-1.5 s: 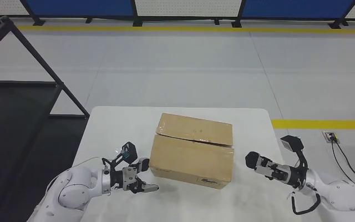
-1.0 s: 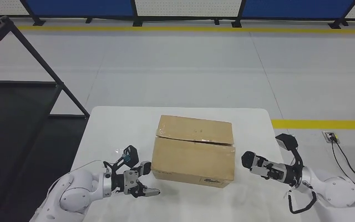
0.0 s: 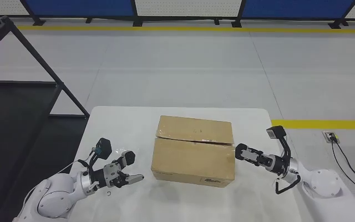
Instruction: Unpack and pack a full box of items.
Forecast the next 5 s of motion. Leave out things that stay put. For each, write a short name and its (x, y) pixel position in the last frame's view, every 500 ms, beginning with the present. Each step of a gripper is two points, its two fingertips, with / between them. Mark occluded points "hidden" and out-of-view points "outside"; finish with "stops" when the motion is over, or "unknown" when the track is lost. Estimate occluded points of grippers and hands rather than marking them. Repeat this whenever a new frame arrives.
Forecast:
left gripper: (132, 155)/(144, 176) (135, 157)/(146, 181) (138, 160)/(148, 185) (144, 168)/(151, 197) (152, 181)/(155, 214) (156, 185)/(158, 219) (156, 183)/(159, 217) stops
right gripper: (237, 150)/(238, 154) (234, 165)/(237, 178) (231, 181)/(237, 201) (231, 184)/(240, 206) (234, 179)/(246, 199) (235, 169)/(252, 178) (236, 157)/(257, 149) (233, 149)/(254, 131) (227, 144)/(243, 121) (224, 134)/(238, 109) (223, 119)/(238, 95)

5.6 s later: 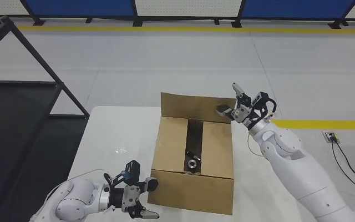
left gripper: (156, 183)/(159, 216) (156, 183)/(159, 216) (156, 183)/(159, 216) (156, 183)/(159, 216) (149, 174)/(153, 208) (140, 166)/(144, 198) (127, 158)/(133, 186) (117, 151)/(127, 176) (111, 149)/(123, 173) (106, 147)/(118, 169) (109, 147)/(125, 170)
right gripper: (217, 109)/(234, 83) (215, 108)/(227, 83) (210, 115)/(215, 90) (210, 110)/(219, 84) (204, 123)/(207, 96) (199, 131)/(199, 105) (196, 138)/(191, 113) (190, 144)/(179, 122) (185, 142)/(175, 121) (180, 141)/(170, 119) (171, 138)/(161, 116)

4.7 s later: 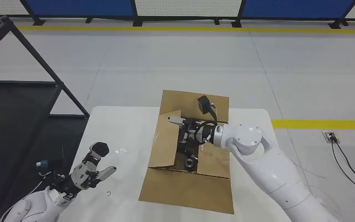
left gripper: (103, 147)/(116, 168) (113, 148)/(130, 171) (114, 144)/(135, 165) (115, 141)/(139, 158) (112, 140)/(138, 154) (100, 143)/(127, 153) (93, 143)/(120, 152) (89, 140)/(116, 150) (85, 138)/(113, 148) (90, 141)/(118, 153) (96, 145)/(123, 158)
right gripper: (177, 140)/(168, 118) (166, 136)/(156, 114) (162, 136)/(151, 116) (157, 135)/(146, 118) (158, 134)/(149, 117) (169, 132)/(163, 113) (172, 132)/(166, 113) (170, 134)/(162, 115) (168, 137)/(158, 118) (160, 134)/(148, 116) (152, 131)/(139, 114)

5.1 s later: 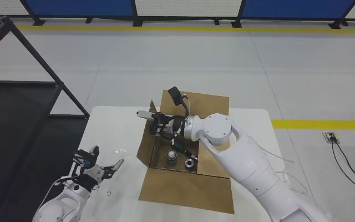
left gripper: (97, 146)/(124, 159) (110, 143)/(135, 157) (123, 143)/(144, 161) (114, 138)/(139, 148) (110, 139)/(136, 149) (112, 136)/(138, 145) (114, 134)/(139, 142) (111, 133)/(136, 140) (90, 143)/(118, 146) (69, 153)/(100, 151) (53, 161)/(86, 155)

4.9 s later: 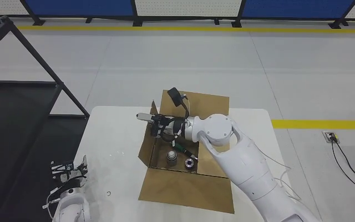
clear plastic film: (115, 154) (115, 154) (115, 154) (115, 154) (117, 152) (121, 145) (125, 138) (124, 132) (121, 136) (117, 137) (117, 138)
left gripper: (53, 161)/(85, 155) (55, 161)/(89, 156) (75, 154)/(107, 157) (106, 140)/(132, 153) (105, 134)/(131, 145) (98, 129)/(125, 136) (90, 124)/(119, 127) (72, 128)/(105, 127) (57, 142)/(93, 134) (54, 143)/(89, 135) (53, 144)/(88, 136)

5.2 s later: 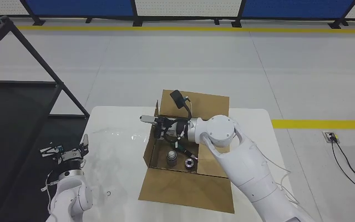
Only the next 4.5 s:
clear plastic film: (118, 137) (124, 151) (124, 151) (124, 151) (124, 151) (125, 144) (124, 134) (123, 136) (120, 139) (121, 141)
left gripper: (51, 143)/(86, 134) (58, 141)/(85, 133) (85, 143)/(112, 152) (98, 140)/(123, 152) (110, 136)/(132, 149) (98, 125)/(123, 132) (77, 126)/(107, 127) (67, 134)/(97, 133) (61, 141)/(89, 139) (57, 144)/(85, 138)

